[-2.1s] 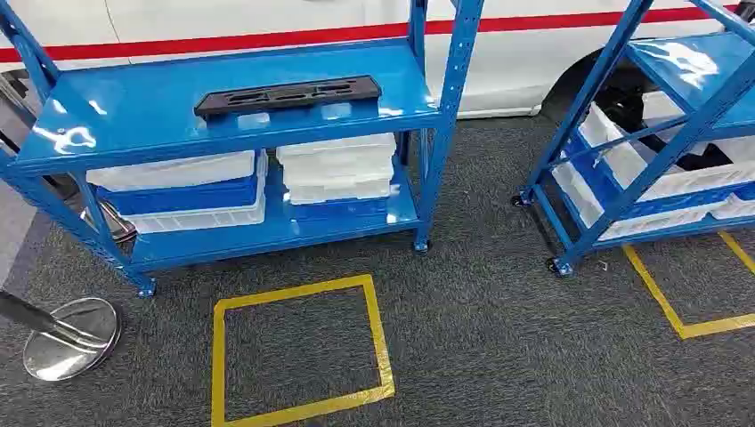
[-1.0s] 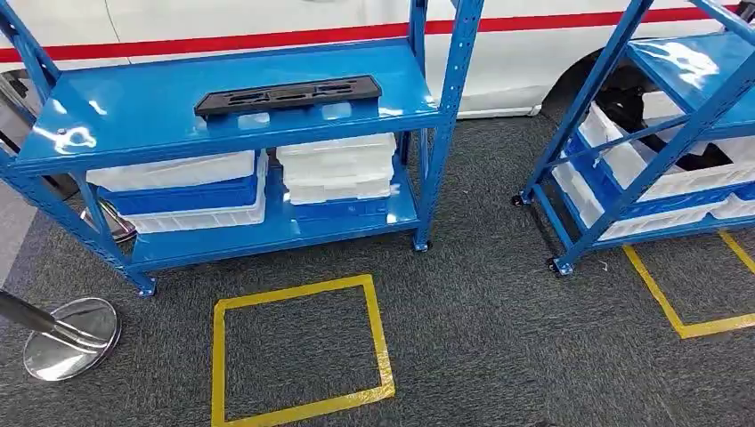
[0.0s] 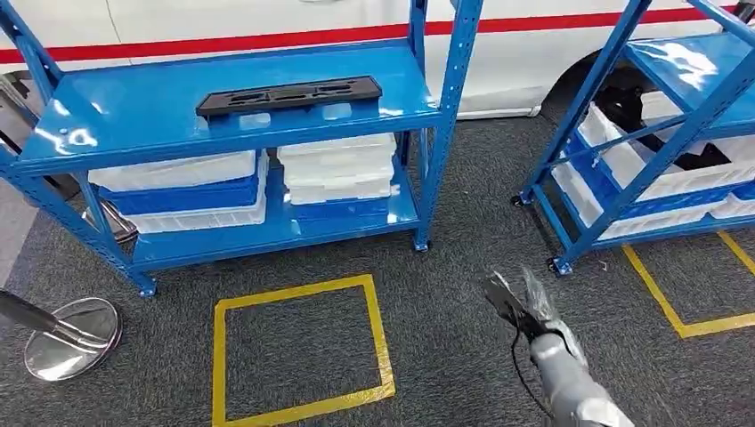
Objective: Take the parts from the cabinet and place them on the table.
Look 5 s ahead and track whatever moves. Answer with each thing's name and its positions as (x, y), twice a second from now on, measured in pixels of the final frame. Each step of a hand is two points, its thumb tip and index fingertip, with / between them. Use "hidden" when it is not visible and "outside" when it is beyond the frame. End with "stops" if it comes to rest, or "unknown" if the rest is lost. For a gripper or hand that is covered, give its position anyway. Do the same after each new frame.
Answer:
black license plate holder: (288, 96) (291, 94) (291, 94) (292, 93) (293, 93) (290, 94) (282, 97) (282, 96) (284, 97) (275, 103) (266, 116)
right robot hand: (493, 275)/(523, 268) (433, 210)/(462, 182) (371, 190)/(388, 144) (310, 208)/(313, 149) (283, 217)/(286, 155) (274, 219)/(275, 157) (269, 217)/(269, 154) (269, 215)/(269, 153) (260, 224)/(259, 160) (244, 242)/(241, 176) (238, 250)/(234, 184)

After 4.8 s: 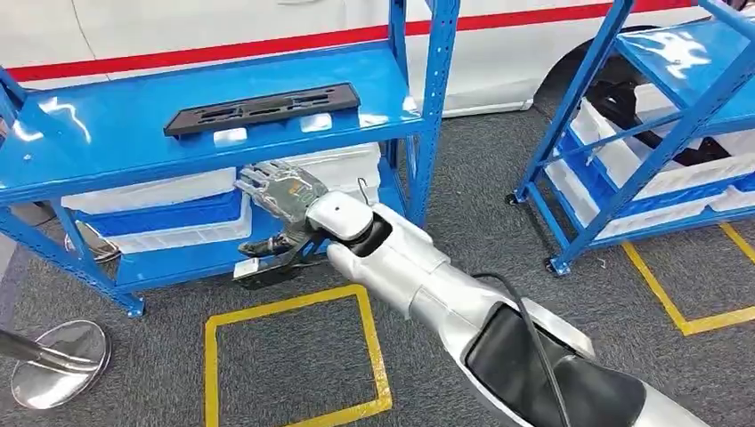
black license plate holder: (262, 110) (272, 127) (282, 144) (293, 160) (296, 173) (299, 187) (303, 200) (308, 213) (304, 223) (294, 228) (297, 230)
right robot hand: (239, 249)/(236, 183) (237, 252)/(232, 187) (234, 256)/(227, 191) (231, 259)/(223, 195) (239, 260)/(231, 197) (247, 261)/(240, 200) (259, 262)/(254, 203) (288, 263)/(289, 209) (309, 265)/(314, 215) (318, 265)/(320, 219) (327, 260)/(321, 221)

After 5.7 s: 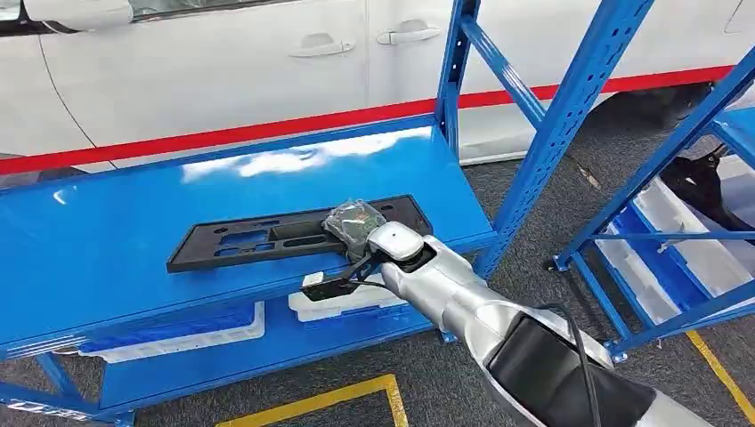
black license plate holder: (301, 232) (279, 192) (258, 166) (256, 171) (265, 178) (276, 184) (292, 186) (297, 183) stops
right robot hand: (339, 251)/(323, 224) (340, 211)/(315, 179) (348, 186)/(313, 147) (357, 191)/(320, 150) (366, 197)/(331, 158) (375, 203)/(342, 164) (385, 206)/(352, 167) (389, 205)/(357, 166) stops

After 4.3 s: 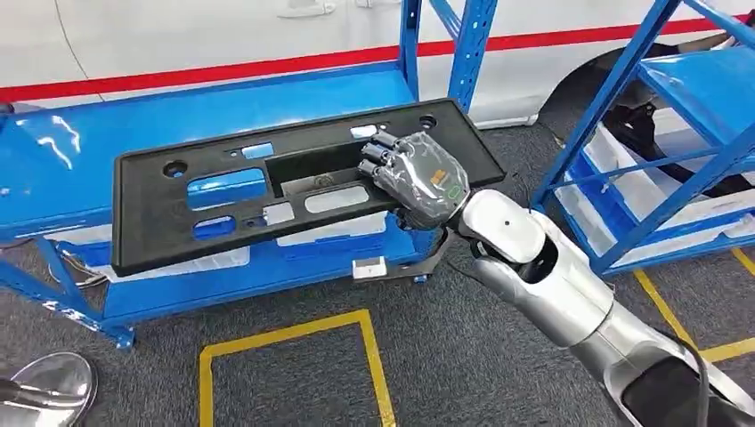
black license plate holder: (303, 183) (298, 182) (306, 177) (303, 177) (315, 176) (317, 171) (319, 166) (321, 162) (327, 165) (324, 172) (326, 175)
right robot hand: (392, 205)/(361, 166) (390, 204)/(359, 164) (395, 199)/(366, 159) (394, 199)/(365, 159) (403, 198)/(374, 159) (405, 196)/(376, 156) (407, 194)/(379, 152) (409, 193)/(381, 150) (412, 195)/(384, 154) (409, 200)/(381, 159) (411, 202)/(383, 162)

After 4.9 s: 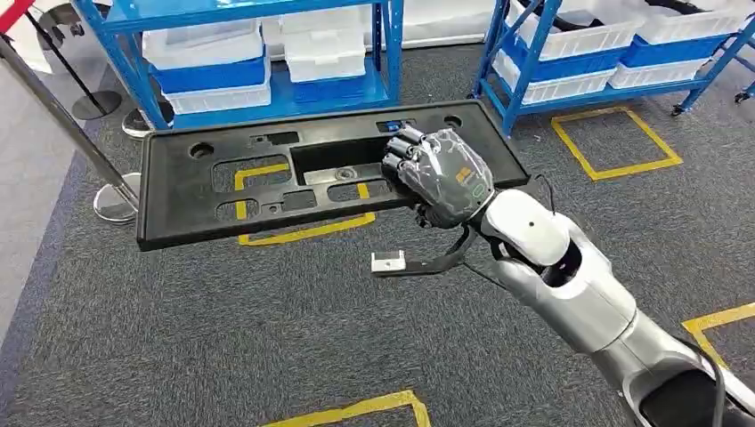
black license plate holder: (328, 172) (320, 185) (329, 178) (332, 177) (337, 170) (354, 144) (370, 118) (357, 91) (358, 95) (364, 100) (370, 98)
right robot hand: (412, 201)/(383, 160) (407, 208)/(380, 168) (414, 204)/(387, 164) (416, 203)/(388, 163) (419, 198)/(391, 157) (427, 177)/(399, 136) (434, 156)/(407, 114) (402, 124)/(379, 84) (385, 120)/(367, 85) stops

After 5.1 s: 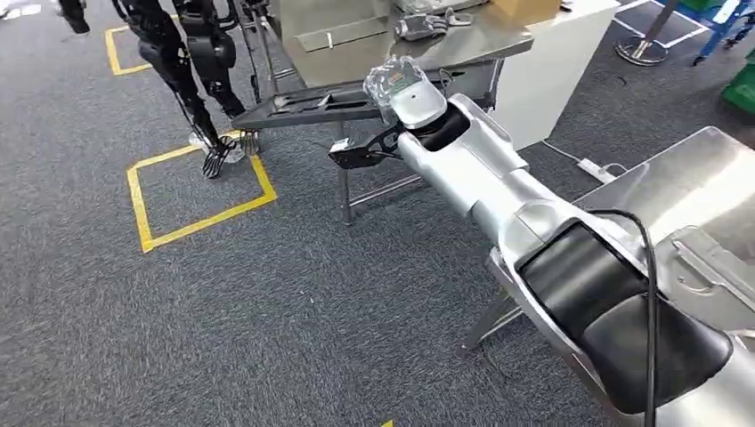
black license plate holder: (369, 98) (384, 73) (396, 48) (406, 43) (427, 44) (430, 51) (433, 51) (436, 60) (439, 69) (439, 94) (436, 118)
right robot hand: (383, 118)/(365, 85) (392, 97)/(374, 61) (401, 73)/(383, 37) (413, 68)/(396, 32) (433, 70)/(417, 31) (436, 76)/(420, 38) (440, 76)/(423, 38) (442, 84)/(424, 47) (444, 93)/(427, 56) (447, 117)/(429, 82) (447, 141)/(429, 107)

